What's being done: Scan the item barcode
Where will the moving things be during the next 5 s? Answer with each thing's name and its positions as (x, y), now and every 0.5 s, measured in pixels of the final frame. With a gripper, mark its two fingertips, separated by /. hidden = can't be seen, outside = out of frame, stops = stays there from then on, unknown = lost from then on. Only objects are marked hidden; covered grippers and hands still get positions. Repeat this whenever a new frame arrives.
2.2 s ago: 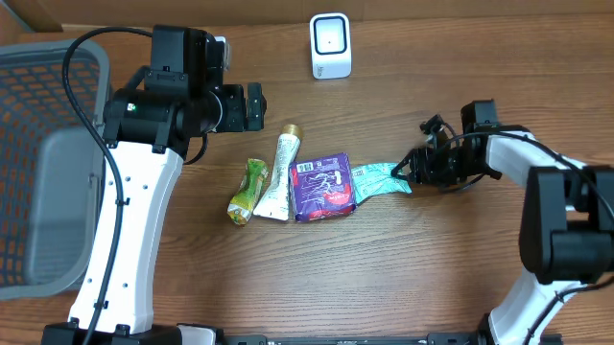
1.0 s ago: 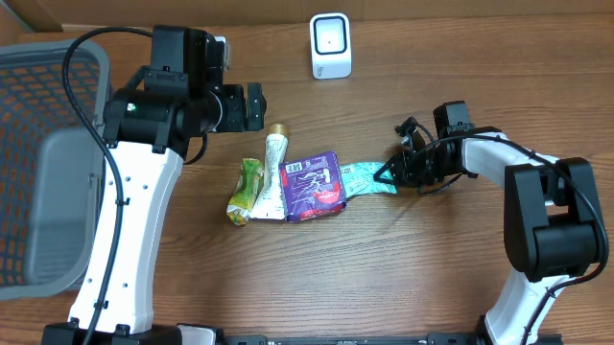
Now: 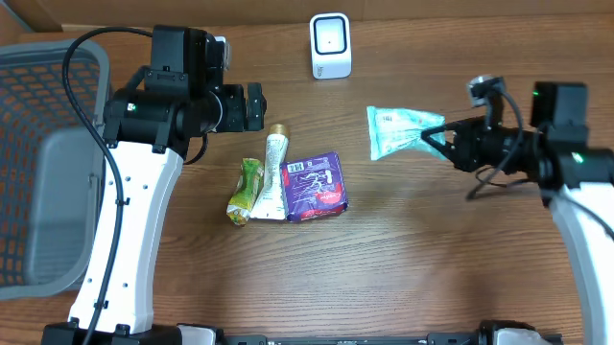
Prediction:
teal packet: (405, 132) (416, 113) (408, 81) (371, 33) (351, 14) (338, 21) (335, 22) hidden hidden (540, 146) (526, 168)
robot's right gripper: (426, 134)/(426, 134) (442, 123)/(443, 123) (422, 74)/(423, 74) (374, 32)/(375, 31) (362, 14)/(362, 13) (346, 24)/(346, 23) (339, 18)/(339, 17) (341, 38)/(341, 36) (459, 100)/(460, 100) (556, 141)/(556, 142) (532, 154)/(547, 178)

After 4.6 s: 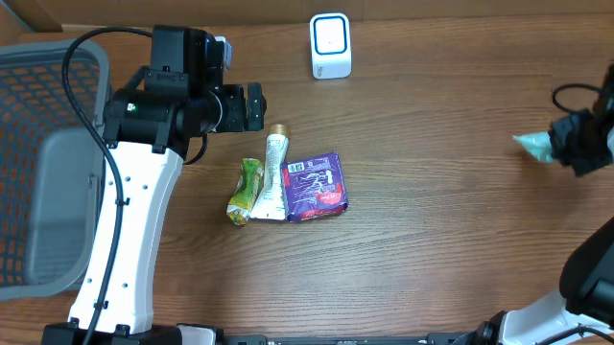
teal packet: (540, 146) (522, 173) stops
purple Carefree pack: (314, 187) (314, 187) (314, 187) (314, 187) (314, 187) (314, 188) (315, 190) (341, 178) (366, 164) stops
robot's left gripper: (206, 107)/(260, 104) (206, 107)/(260, 104) (207, 107)/(261, 104) (132, 100)/(199, 90) (49, 148)/(111, 110) (37, 157)/(94, 115) stops
robot's right gripper: (554, 150)/(557, 155) (531, 152)/(546, 175) (458, 120)/(470, 130) (358, 143)/(402, 150) (323, 171)/(364, 173) (322, 185)/(355, 189) (321, 197)/(345, 204) (352, 185)/(360, 188) (383, 151)/(400, 151) (387, 141)/(415, 150) (390, 152)/(408, 160)

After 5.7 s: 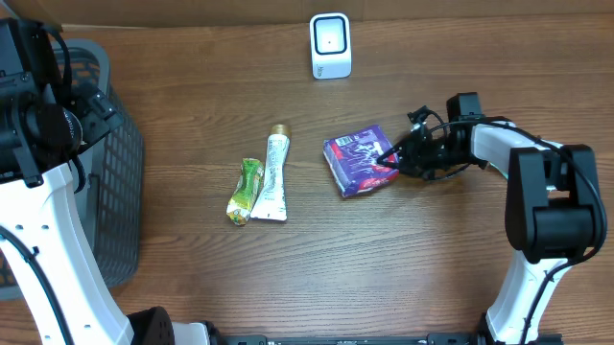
purple Carefree pack: (361, 160) (378, 113) (389, 106) (405, 63) (383, 35) (361, 8) (349, 5) (350, 10) (348, 13) (352, 18) (317, 43)
robot's right gripper: (380, 163)/(383, 165) (401, 118)/(402, 118) (412, 115)/(413, 115) (427, 64)/(430, 65) outside (360, 1)/outside (347, 0)/outside (351, 7)/(352, 6) (349, 10)/(350, 9) (352, 21)/(353, 20) (323, 55)/(323, 54)

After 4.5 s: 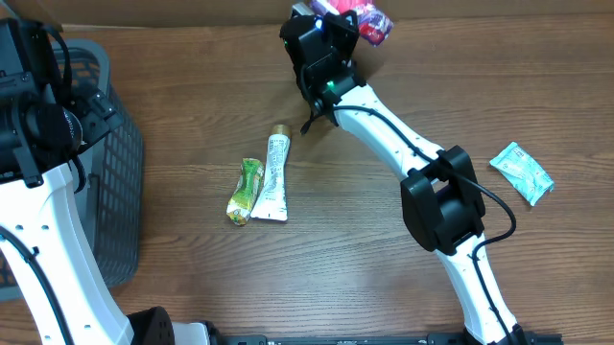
purple Carefree pack: (352, 18) (317, 43) (409, 91) (503, 113) (522, 138) (532, 150) stops
white tube with gold cap: (273, 174) (273, 174) (274, 174) (286, 176) (286, 176) (286, 176) (286, 176) (286, 176) (285, 176) (289, 171) (327, 143)
robot's right gripper: (352, 21)/(353, 20) (323, 55)/(323, 54) (440, 99)/(441, 99) (526, 126)/(527, 127) (534, 150)/(546, 175) (503, 112)/(524, 143) (357, 140)/(381, 149) (303, 172)/(324, 179) (287, 185)/(298, 191) (284, 188)/(284, 188) (329, 170)/(329, 170)

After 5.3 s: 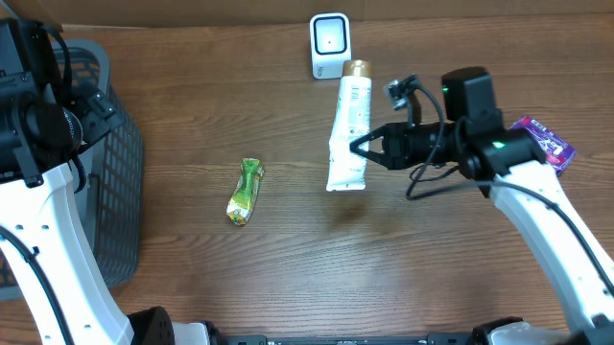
white tube with gold cap: (350, 127) (360, 130) (385, 61) (372, 17) (357, 11) (357, 26) (354, 26) (358, 17) (355, 32) (332, 37) (385, 71)
robot's right gripper: (352, 149)/(352, 149) (362, 152)/(362, 152) (385, 79)/(385, 79) (376, 28)/(376, 28) (369, 19)/(369, 19) (376, 36)/(376, 36) (361, 43)/(361, 43) (374, 25)/(374, 25) (374, 33)/(374, 33) (318, 83)/(318, 83) (437, 102)/(437, 102)

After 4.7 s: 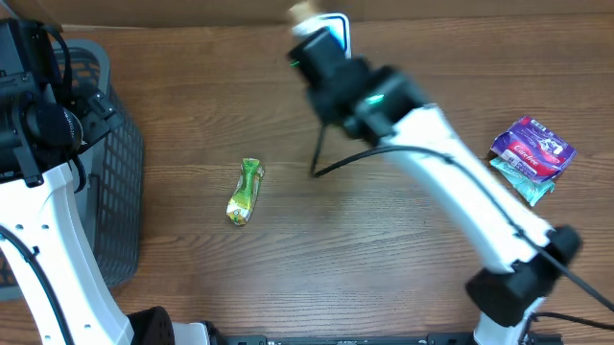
teal packet: (522, 173) (522, 173) (525, 178) (529, 185) stops
purple Carefree pack: (533, 150) (535, 152) (544, 160) (560, 173) (563, 177) stops
white tube with gold cap: (321, 34) (428, 95) (503, 138) (521, 146) stops
green snack pouch: (246, 192) (246, 192) (246, 192) (246, 192) (246, 192) (246, 192) (254, 191) (267, 189) (266, 189) (268, 189) (287, 177)
robot's right gripper: (345, 84)/(345, 84) (460, 115)/(460, 115) (500, 137)/(500, 137) (480, 126)/(505, 158) (396, 87)/(428, 114) (252, 168)/(293, 169) (248, 198)/(275, 196) (297, 182)/(327, 184) (261, 196)/(295, 191) (260, 200)/(286, 195) (285, 189)/(303, 188)

